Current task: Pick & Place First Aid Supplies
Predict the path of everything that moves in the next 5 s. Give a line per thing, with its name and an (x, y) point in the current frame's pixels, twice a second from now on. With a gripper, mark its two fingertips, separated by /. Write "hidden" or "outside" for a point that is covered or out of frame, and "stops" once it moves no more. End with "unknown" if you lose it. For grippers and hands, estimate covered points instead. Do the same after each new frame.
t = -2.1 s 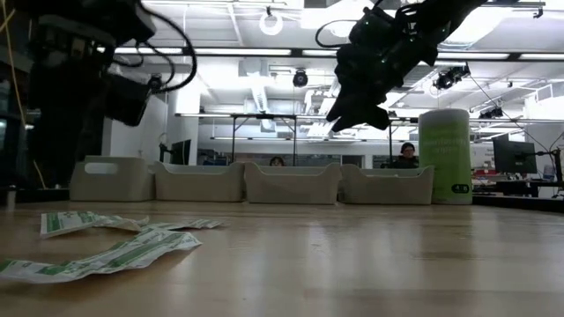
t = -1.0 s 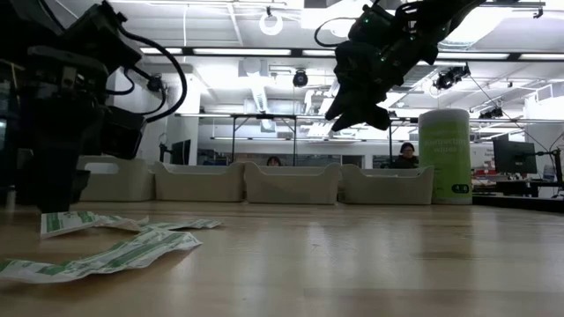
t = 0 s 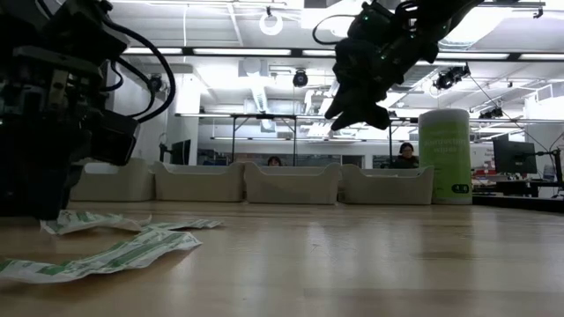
green and white wrapped bandage: (72, 222) (100, 179) (212, 106) (256, 62) (261, 49) (261, 46) (260, 47) (260, 48) (261, 53) (282, 84) (355, 137)
robot's left gripper: (32, 237)/(33, 235) (58, 149)/(58, 149) (180, 93)/(180, 93) (231, 58)/(231, 58) (236, 42)/(236, 42) (236, 42)/(236, 42) (236, 42)/(236, 42) (236, 42)/(236, 42) (236, 43)/(236, 42) (218, 46)/(227, 34) (194, 53)/(203, 41)
robot's right gripper: (326, 118)/(331, 128) (327, 118)/(332, 128) (322, 107)/(326, 119) (300, 69)/(301, 84) (288, 34)/(286, 50) (287, 33)/(285, 49) (277, 49)/(279, 62) (278, 48)/(279, 60) (278, 52)/(278, 52) (295, 80)/(295, 80) (364, 131)/(364, 131)

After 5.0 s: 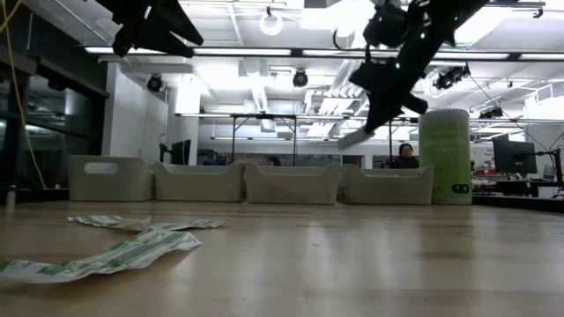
green and white wrapped bandage: (355, 137) (376, 161) (379, 171) hidden hidden hidden hidden hidden hidden hidden hidden
robot's left gripper: (194, 53)/(203, 41) (192, 58)/(201, 47) (191, 59)/(200, 48) (189, 62)/(198, 51) (140, 116)/(153, 104) (38, 152)/(56, 138) outside outside outside outside outside
robot's right gripper: (364, 131)/(364, 131) (386, 152)/(386, 152) (390, 167)/(390, 167) (378, 160)/(385, 163) (345, 124)/(356, 133) (327, 89)/(335, 102) (327, 87)/(335, 100) (326, 86)/(334, 99) (326, 84)/(334, 99) (324, 80)/(331, 96) (323, 80)/(331, 96)

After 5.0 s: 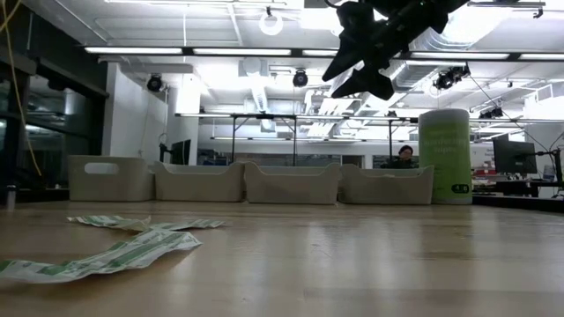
green and white wrapped bandage: hidden hidden hidden (119, 85) (206, 39) (260, 16) (276, 10) (278, 8) (277, 10) (282, 21) (309, 72)
robot's left gripper: outside outside outside (81, 82)/(81, 82) (172, 43)/(172, 43) (239, 20)/(239, 19) (256, 4)/(256, 4) (256, 3)/(256, 3) (254, 1)/(254, 1) (252, 5)/(253, 5) (241, 16)/(249, 5)
robot's right gripper: (323, 80)/(331, 96) (323, 80)/(331, 96) (323, 79)/(331, 95) (316, 63)/(322, 81) (299, 26)/(301, 46) outside/(293, 20) outside/(293, 19) (294, 10)/(294, 10) (299, 26)/(299, 26) (299, 26)/(299, 26) (318, 71)/(318, 71)

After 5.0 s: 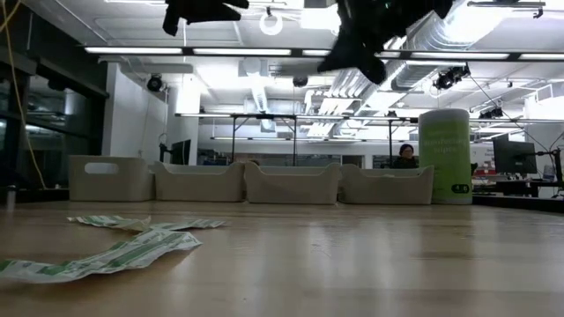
green and white wrapped bandage: (305, 68) (363, 130) (376, 159) (380, 165) hidden hidden hidden hidden hidden hidden hidden
robot's left gripper: (242, 15)/(250, 4) (217, 45)/(226, 35) (206, 63)/(215, 53) (185, 87)/(195, 77) (156, 107)/(167, 98) (130, 121)/(141, 112) (99, 161)/(112, 146) (67, 188)/(83, 171) (54, 233)/(71, 218) stops
robot's right gripper: (314, 65)/(314, 65) (375, 126)/(375, 126) (388, 158)/(388, 158) (388, 159)/(392, 161) (376, 145)/(390, 153) (370, 108)/(383, 119) (366, 82)/(376, 96) (362, 77)/(371, 92) (356, 62)/(362, 80) (353, 36)/(353, 37) (266, 56)/(266, 56)

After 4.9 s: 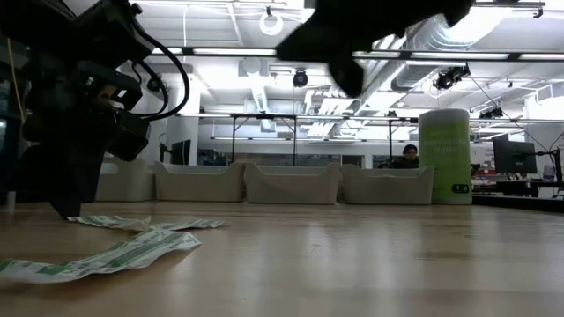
robot's left gripper: (57, 234)/(72, 219) (58, 234)/(71, 219) (58, 234)/(72, 219) (58, 234)/(72, 219) (58, 234)/(71, 219) (57, 234)/(70, 219) (59, 233)/(72, 218) (82, 222)/(94, 203) (104, 205)/(116, 183) (98, 203)/(99, 201) (100, 203)/(100, 203)
robot's right gripper: (284, 50)/(284, 50) (172, 108)/(172, 108) (149, 180)/(149, 180) (142, 181)/(142, 181) (131, 166)/(131, 166) (132, 187)/(132, 187) (143, 231)/(143, 231) (146, 235)/(146, 235) (147, 237)/(147, 237) (147, 238)/(147, 238) (149, 177)/(151, 178)

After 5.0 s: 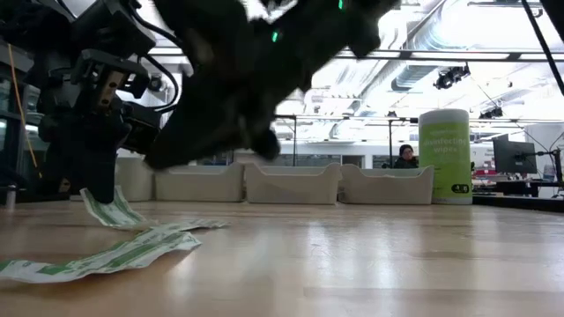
green and white wrapped bandage: (115, 212) (160, 176) (220, 92) (249, 41) (257, 12) (261, 3) (280, 32) (304, 69) (334, 114) (355, 148) (360, 158)
robot's left gripper: (100, 203)/(100, 203) (144, 165)/(144, 165) (217, 73)/(217, 73) (234, 21)/(234, 21) outside outside outside (230, 3)/outside (213, 7)/outside (210, 15)/(219, 0) (207, 21)/(217, 7)
robot's right gripper: (149, 177)/(151, 178) (211, 66)/(215, 73) (241, 30)/(248, 45) (273, 8)/(279, 26) (276, 5)/(280, 21) outside/(273, 3) outside (294, 44)/(294, 44) (345, 107)/(345, 107) (369, 143)/(369, 143) (369, 159)/(370, 159)

